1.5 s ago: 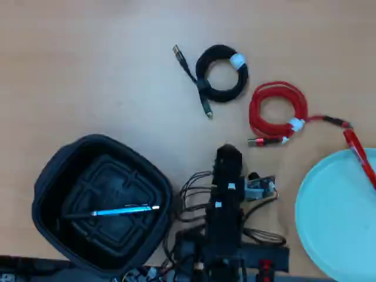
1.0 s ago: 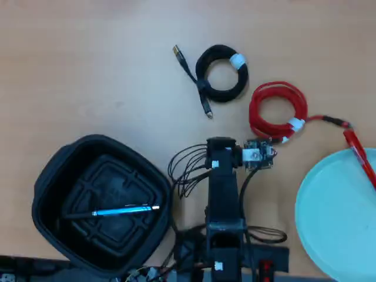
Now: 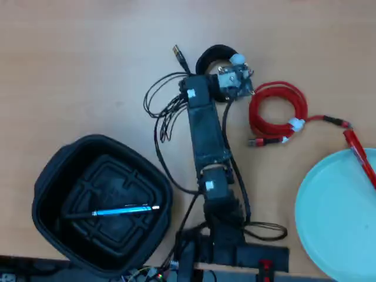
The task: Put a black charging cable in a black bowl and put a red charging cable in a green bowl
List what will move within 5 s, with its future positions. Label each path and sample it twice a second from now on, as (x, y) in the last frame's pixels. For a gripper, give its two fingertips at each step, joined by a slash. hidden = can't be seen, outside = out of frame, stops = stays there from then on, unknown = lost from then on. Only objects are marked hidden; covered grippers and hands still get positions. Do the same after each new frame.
black coiled charging cable: (217, 76) (217, 76) (217, 76) (217, 76) (217, 76) (212, 76) (197, 78) (171, 75) (126, 106) (87, 172) (96, 190)
black robot gripper: (197, 87)/(199, 98) (194, 83)/(197, 98) (192, 80)/(196, 98) (192, 77)/(197, 97) (197, 76)/(200, 97) (197, 78)/(200, 96) (190, 84)/(192, 95) (171, 90)/(173, 97) (134, 123)/(139, 129) (99, 186)/(106, 188) (96, 203)/(108, 205)

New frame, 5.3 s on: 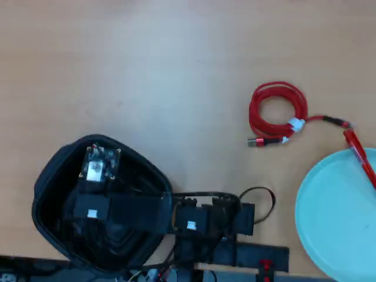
red coiled charging cable: (283, 114) (283, 114) (283, 114) (283, 114) (283, 114) (283, 114) (283, 114) (284, 113) (277, 118) (284, 120) (315, 147)
black robot gripper: (93, 207)/(112, 209) (99, 157)/(116, 167) (115, 108)/(130, 126) (171, 76)/(179, 100) (227, 93)/(227, 116) (266, 102)/(258, 124) (264, 107)/(257, 127) (263, 113)/(258, 126) (258, 122)/(255, 130) (262, 129)/(260, 136) (291, 154)/(286, 159)

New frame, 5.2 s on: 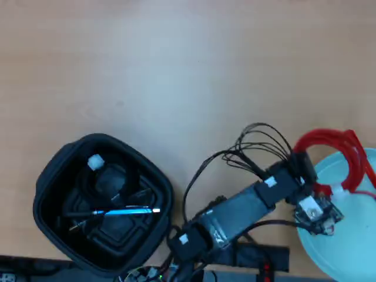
red coiled charging cable: (331, 166) (354, 202) (352, 207) (351, 210) (348, 208) (350, 201) stops
black robot gripper: (306, 169)/(300, 173) (337, 196)/(330, 197) (334, 200)/(327, 202) (333, 203)/(325, 204) (343, 203)/(323, 205) (352, 186)/(323, 193) (319, 153)/(299, 169) (264, 132)/(256, 153) (241, 130)/(238, 151) (241, 133)/(238, 154) (240, 145)/(238, 153)

